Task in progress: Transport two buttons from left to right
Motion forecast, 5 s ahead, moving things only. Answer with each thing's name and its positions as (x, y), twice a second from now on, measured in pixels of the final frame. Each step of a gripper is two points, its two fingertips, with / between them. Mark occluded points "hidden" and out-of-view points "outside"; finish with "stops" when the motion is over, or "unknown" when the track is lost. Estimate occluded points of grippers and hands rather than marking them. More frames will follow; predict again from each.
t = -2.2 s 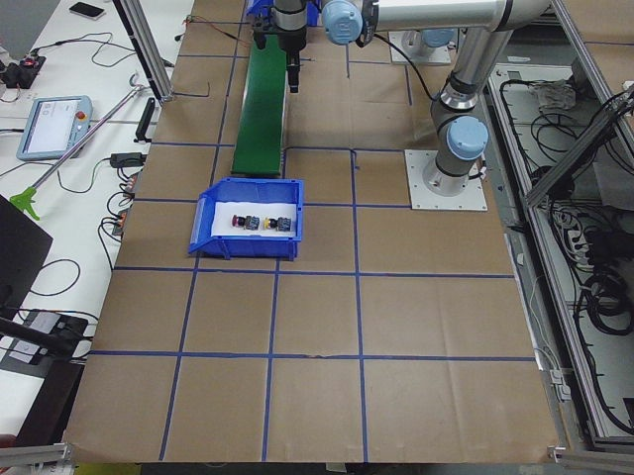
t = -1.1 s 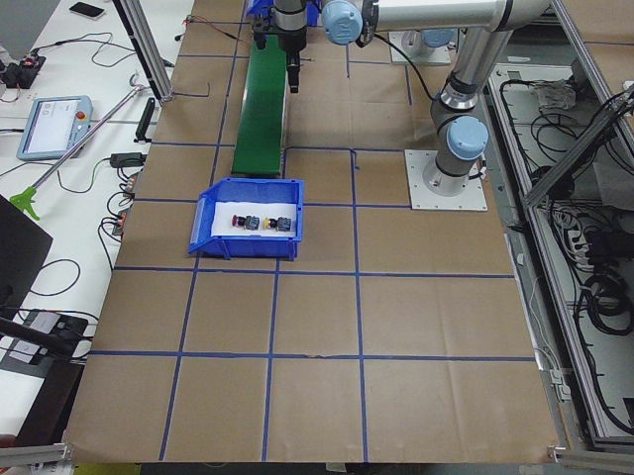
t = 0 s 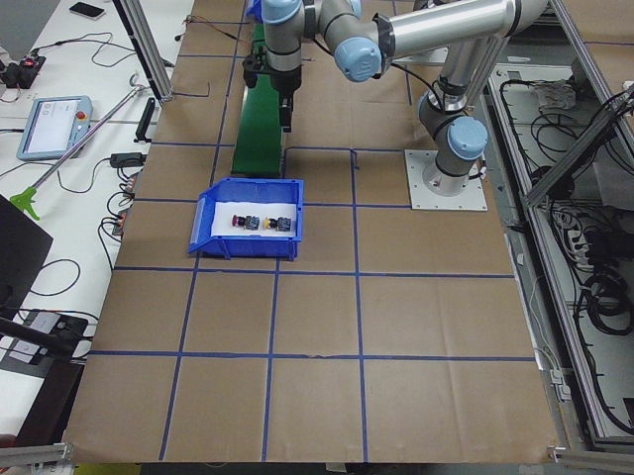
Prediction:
yellow push button: (277, 224) (277, 224) (277, 224) (277, 224) (277, 224) (275, 223) (272, 222) (264, 204) (261, 180) (258, 156) (257, 138)
robot's left gripper: (288, 132)/(290, 108) (286, 188)/(287, 162) (274, 215)/(275, 189) (277, 228)/(279, 203) (281, 236)/(282, 211) (281, 233)/(282, 219) (275, 229)/(276, 219) (268, 214)/(269, 203) (259, 191)/(261, 180) (256, 159)/(258, 149) (263, 144)/(264, 135)

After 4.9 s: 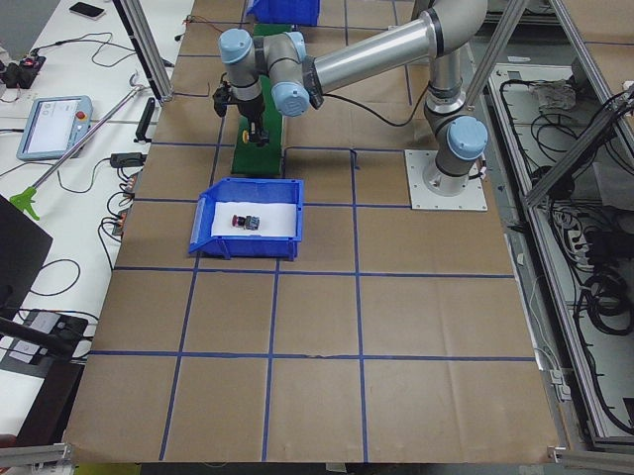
yellow push button: (256, 138) (260, 140) (265, 143) (267, 140) (267, 135) (268, 130) (268, 127) hidden hidden hidden (270, 105)
robot's left gripper: (261, 146)/(262, 136) (267, 146)/(267, 138) (271, 151)/(270, 140) (264, 146)/(262, 127) (256, 121)/(255, 101) (249, 115)/(250, 93) (244, 149)/(246, 125) (239, 186)/(244, 159) (233, 211)/(238, 185) (238, 224)/(242, 199) (244, 230)/(248, 206)

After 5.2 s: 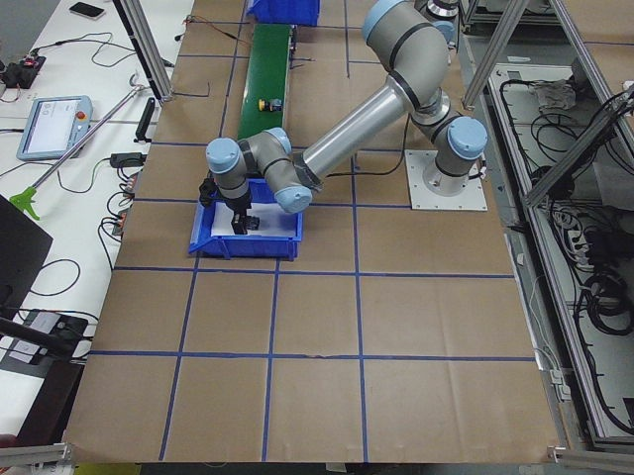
yellow push button: (270, 105) (271, 100) (271, 97) hidden hidden hidden hidden hidden hidden hidden (274, 61)
red push button: (246, 222) (244, 222) (243, 215) (242, 189) (242, 163) (244, 147) (249, 146) (255, 144) (258, 141) (258, 136) (258, 131)
robot's left gripper: (245, 232)/(249, 208) (244, 233)/(247, 216) (240, 227)/(242, 216) (239, 202)/(241, 191) (242, 177)/(243, 166) (246, 144)/(245, 135) (252, 144)/(251, 136) (257, 149)/(256, 141) (253, 145)/(251, 127) (267, 117)/(265, 97) (293, 91)/(291, 71)
robot's right gripper: outside outside outside outside outside outside (311, 0)/outside (310, 0)/outside (310, 0)/outside (307, 1)/outside (283, 12)/outside

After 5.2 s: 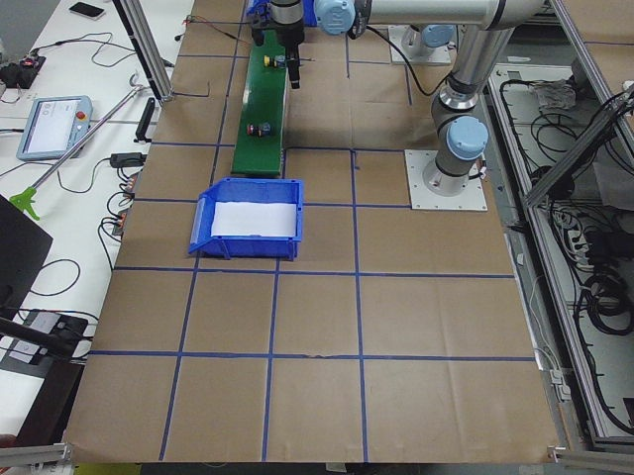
yellow push button: (274, 61) (275, 57) (276, 52) (276, 49) (276, 47) hidden hidden hidden hidden hidden hidden
red push button: (259, 130) (259, 124) (260, 118) (261, 113) (262, 109) (262, 104) (263, 100) (263, 95) (263, 91) (264, 87) (264, 83)
robot's right gripper: (277, 19)/(278, 6) (271, 38)/(273, 25) (272, 42)/(274, 29) (275, 51)/(277, 38) (279, 57)/(282, 45) (279, 39)/(280, 33) outside outside outside outside (304, 5)/(303, 0)

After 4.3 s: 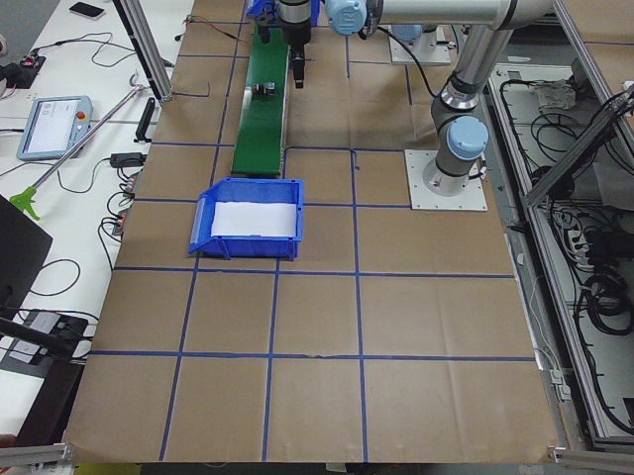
red push button: (263, 89) (264, 85) (264, 80) (265, 77) (266, 73) (266, 69) (266, 66) (267, 62) (268, 58) (268, 54) (268, 50)
robot's right gripper: outside (302, 2)/outside (304, 7)/(304, 2) (304, 5)/outside outside outside outside (266, 21)/(268, 8) (267, 41)/(269, 28) (274, 55)/(276, 41) (272, 60)/(273, 49)

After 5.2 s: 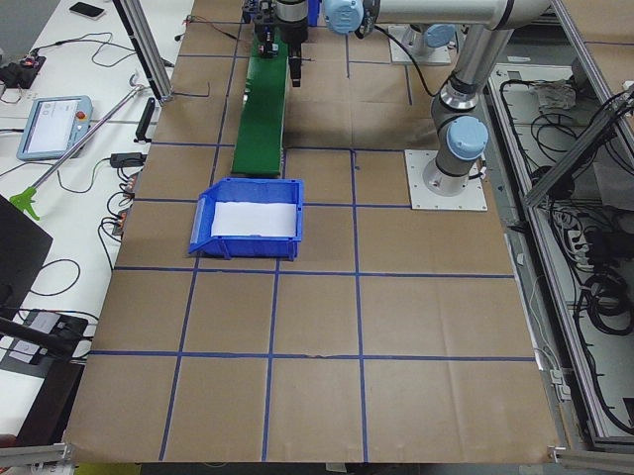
robot's right gripper: (271, 58)/(272, 49) (268, 33)/(269, 27) outside outside outside (274, 4)/outside (279, 9)/(279, 4) (278, 6)/outside outside outside outside

